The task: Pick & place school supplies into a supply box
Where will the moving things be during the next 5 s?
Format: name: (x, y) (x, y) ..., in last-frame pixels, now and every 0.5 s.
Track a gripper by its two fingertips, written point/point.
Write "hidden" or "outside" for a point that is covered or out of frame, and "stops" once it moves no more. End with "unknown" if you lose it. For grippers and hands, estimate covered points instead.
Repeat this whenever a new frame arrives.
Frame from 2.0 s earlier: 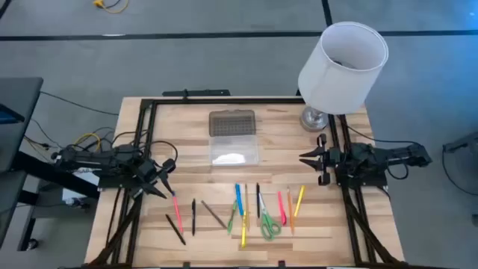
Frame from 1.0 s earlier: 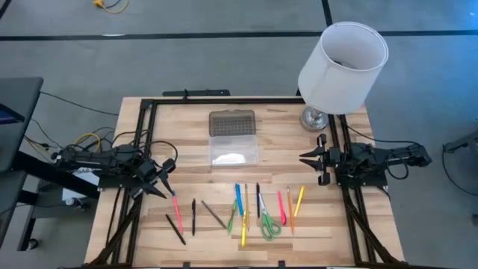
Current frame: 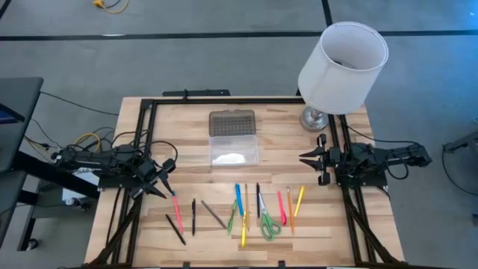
robot's left gripper: (172, 194)/(167, 198) (184, 160)/(182, 164) (179, 143)/(176, 145) (179, 139)/(177, 141) (155, 129)/(152, 134) (178, 133)/(175, 139) (207, 167)/(205, 173) (193, 192)/(194, 198) (181, 198)/(185, 201) (177, 206)/(182, 208) (174, 203)/(180, 204)
robot's right gripper: (299, 160)/(298, 157) (299, 160)/(298, 157) (312, 148)/(310, 147) (316, 142)/(314, 141) (334, 137)/(332, 134) (337, 138)/(334, 134) (299, 164)/(297, 160) (290, 185)/(290, 181) (287, 187)/(288, 184) (286, 186)/(287, 183) (284, 182)/(285, 179)

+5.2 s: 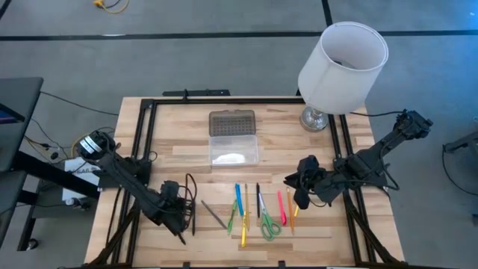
pink pen with blue tip: (178, 212) (178, 212) (177, 212) (176, 209) (185, 199) (194, 190) (210, 181) (226, 162) (233, 150) stops
black stick pen: (176, 229) (176, 229) (175, 230) (173, 230) (167, 231) (162, 232) stops
robot's left gripper: (173, 202)/(178, 203) (175, 207)/(181, 208) (173, 209)/(178, 210) (177, 204)/(179, 205) (182, 199)/(183, 200) (198, 186)/(198, 186) (216, 178)/(216, 178) (231, 147)/(231, 147) (237, 146)/(237, 146) (236, 142)/(237, 146) (234, 151)/(236, 157)
robot's right gripper: (284, 182)/(285, 179) (283, 181)/(285, 178) (283, 180)/(284, 177) (283, 180)/(284, 177) (283, 180)/(284, 177) (283, 180)/(284, 177) (283, 180)/(284, 177) (283, 178)/(284, 175) (281, 178)/(283, 175) (285, 179)/(286, 176) (294, 196)/(296, 195)

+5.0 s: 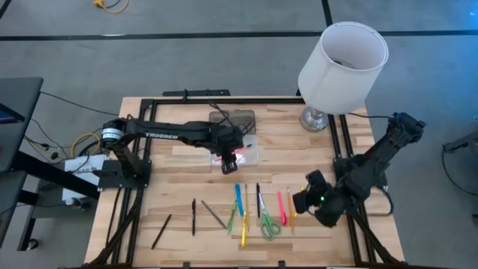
robot's left gripper: (234, 152)/(236, 159) (234, 160)/(236, 167) (234, 162)/(236, 169) (232, 167)/(233, 174) (227, 160)/(229, 167) stops
robot's right gripper: (295, 199)/(297, 198) (295, 210)/(297, 209) (287, 215)/(288, 213) (280, 200)/(281, 197) (299, 197)/(301, 196) (305, 201)/(308, 201) (301, 204)/(304, 204) (293, 210)/(302, 209) (294, 203)/(303, 202) (292, 201)/(299, 200) (297, 202)/(300, 201)

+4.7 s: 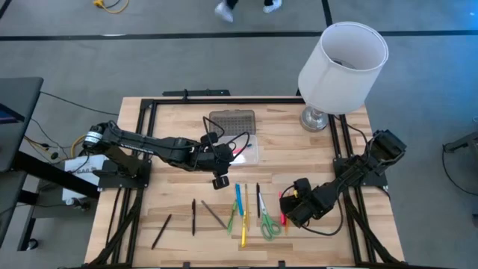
yellow marker: (294, 203) (295, 203) (295, 203) (297, 199) (295, 188) (266, 192) (263, 199) stops
robot's left gripper: (228, 157)/(230, 164) (224, 157)/(226, 164) (219, 155)/(221, 162) (219, 153)/(221, 160) (218, 153)/(221, 160) (217, 156)/(220, 163) (210, 158)/(214, 164) (209, 155)/(213, 162) stops
robot's right gripper: (293, 202)/(300, 200) (299, 202)/(299, 202) (299, 201)/(299, 201) (300, 199)/(300, 199) (292, 185)/(293, 185) (273, 162)/(273, 162) (272, 175)/(273, 174) (263, 193)/(266, 189) (258, 196)/(262, 193) (259, 196)/(263, 193) (265, 193)/(267, 190)

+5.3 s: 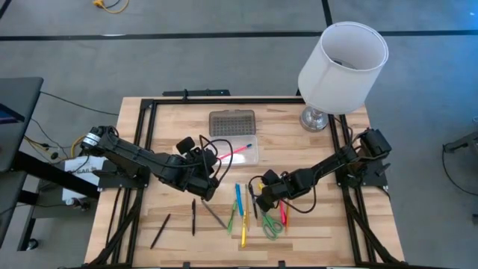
yellow marker: (264, 198) (264, 198) (267, 193) (264, 192) (264, 194) (264, 194) (266, 190) (268, 186) stops

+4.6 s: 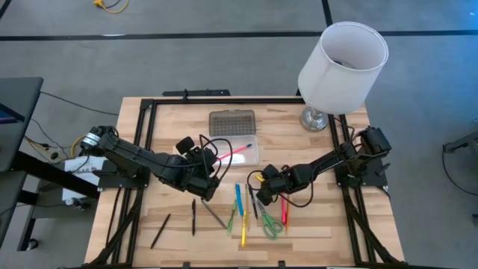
yellow marker: (269, 185) (269, 185) (269, 185) (269, 185) (269, 184) (270, 183) (264, 175) (250, 158) (242, 151) stops
robot's right gripper: (268, 185)/(269, 184) (268, 186)/(269, 184) (268, 186)/(269, 185) (268, 186)/(269, 185) (268, 186)/(269, 185) (268, 185)/(269, 185) (265, 180)/(265, 179) (249, 158)/(249, 157) (236, 150)/(237, 150) (237, 149)/(238, 146) (242, 157)/(243, 153)

